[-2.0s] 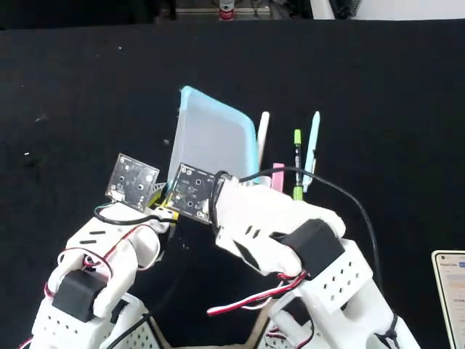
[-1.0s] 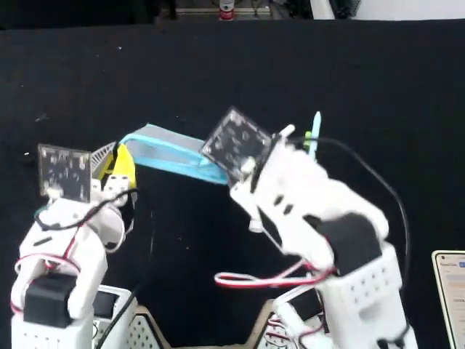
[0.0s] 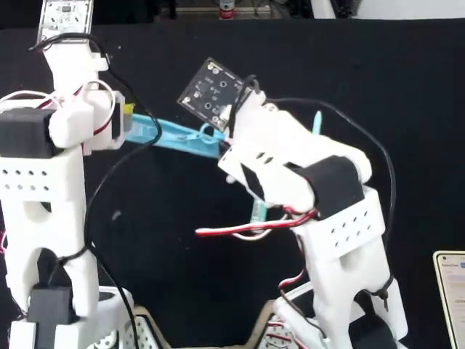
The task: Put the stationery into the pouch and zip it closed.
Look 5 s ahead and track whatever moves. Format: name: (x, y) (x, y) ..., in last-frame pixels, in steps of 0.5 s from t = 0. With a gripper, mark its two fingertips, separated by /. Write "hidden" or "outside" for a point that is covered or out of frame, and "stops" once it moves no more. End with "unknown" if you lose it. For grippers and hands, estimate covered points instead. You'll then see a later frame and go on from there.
blue mesh zipper pouch: (173, 135) (173, 155) (180, 157) (183, 158) (183, 157) (180, 151) (171, 139) (167, 135) (166, 135) stops
left gripper: (134, 118)/(132, 111) (133, 147)/(131, 141) (146, 164)/(143, 158) (152, 171)/(148, 165) (149, 169)/(146, 164) (142, 162)/(139, 156) (128, 147)/(126, 141) (123, 141)/(121, 136) stops
right gripper: (223, 142)/(228, 137) (223, 142)/(228, 137) (223, 142)/(228, 137) (223, 142)/(228, 137) (223, 142)/(229, 137) (223, 138)/(228, 133) (221, 128)/(226, 123) (229, 120)/(235, 114) (242, 116)/(248, 110) (243, 124)/(250, 116) (244, 124)/(260, 116)

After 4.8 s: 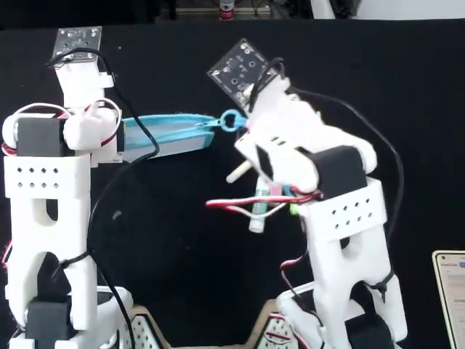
pink eraser: (276, 186) (276, 186) (276, 186) (276, 186) (276, 186) (276, 186) (277, 188) (333, 190) hidden hidden hidden
right gripper: (243, 129)/(251, 120) (245, 118)/(273, 109) (282, 151)/(305, 150) (270, 164)/(293, 163) (267, 173)/(288, 172) (270, 177)/(285, 177) (270, 180)/(284, 179) (325, 178)/(339, 180) (359, 209)/(371, 215) (355, 212)/(367, 218) (354, 212)/(366, 218)

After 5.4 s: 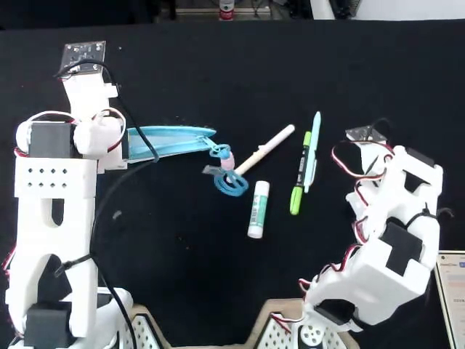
pink eraser: hidden hidden (278, 148) (197, 128) (185, 127) (171, 126) hidden hidden hidden (147, 144) (147, 144)
right gripper: (355, 213)/(368, 219) (352, 190)/(365, 195) (264, 146)/(283, 136) (182, 121)/(201, 109) (171, 124)/(188, 111) (157, 124)/(173, 109) (149, 126)/(168, 107) (174, 142)/(197, 124) (220, 164)/(246, 155) (255, 187)/(282, 184) (252, 201)/(270, 200)

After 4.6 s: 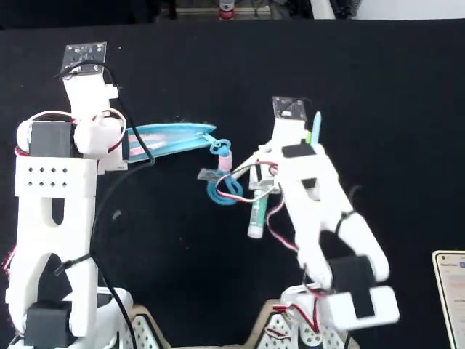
white and green glue stick: (259, 209) (259, 210) (331, 207) (359, 220) (371, 225) (370, 222) (369, 217) (357, 205) (301, 161) (224, 127) (182, 127)
right gripper: (254, 192)/(279, 190) (251, 203)/(267, 202) (320, 193)/(337, 194) (350, 208)/(366, 213) (362, 213)/(378, 220) (361, 211)/(377, 218) (360, 206)/(375, 213) (347, 192)/(363, 197) (281, 152)/(301, 146) (200, 117)/(222, 103) (160, 118)/(180, 100)

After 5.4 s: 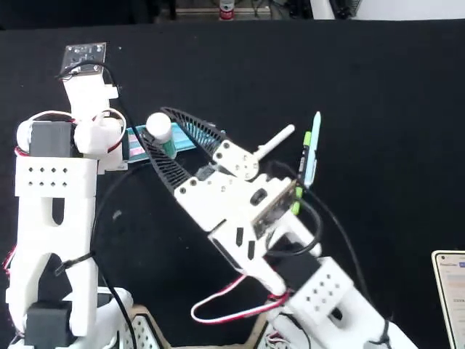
white and green glue stick: (163, 134) (177, 127) (171, 133) (158, 140) (150, 145) stops
white pen: (261, 153) (261, 153) (261, 153) (261, 153) (261, 153) (261, 153) (261, 153) (261, 153) (261, 153) (267, 155) (277, 162)
right gripper: (142, 129)/(161, 108) (161, 121)/(179, 104) (154, 128)/(172, 110) (159, 151)/(189, 119) (224, 138)/(259, 117) (293, 140)/(325, 136) (296, 148)/(324, 152) (279, 131)/(300, 141) (277, 131)/(292, 139) (275, 129)/(286, 134) (274, 131)/(285, 133)

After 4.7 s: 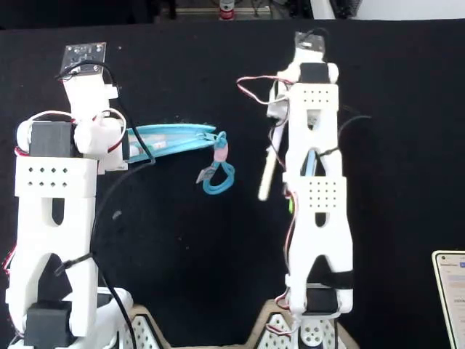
white pen: (272, 156) (280, 167) (279, 174) (278, 185) (278, 186) (243, 174) (198, 137) (176, 132) (175, 139) (166, 140) (166, 140)
right gripper: (273, 127)/(284, 130) (275, 134)/(286, 135) (271, 136)/(282, 136) (265, 140)/(276, 138) (266, 137)/(278, 135) (228, 146)/(246, 133) (197, 119)/(212, 105) (179, 118)/(194, 105) (179, 134)/(193, 117) (207, 130)/(229, 111) (301, 131)/(330, 131)

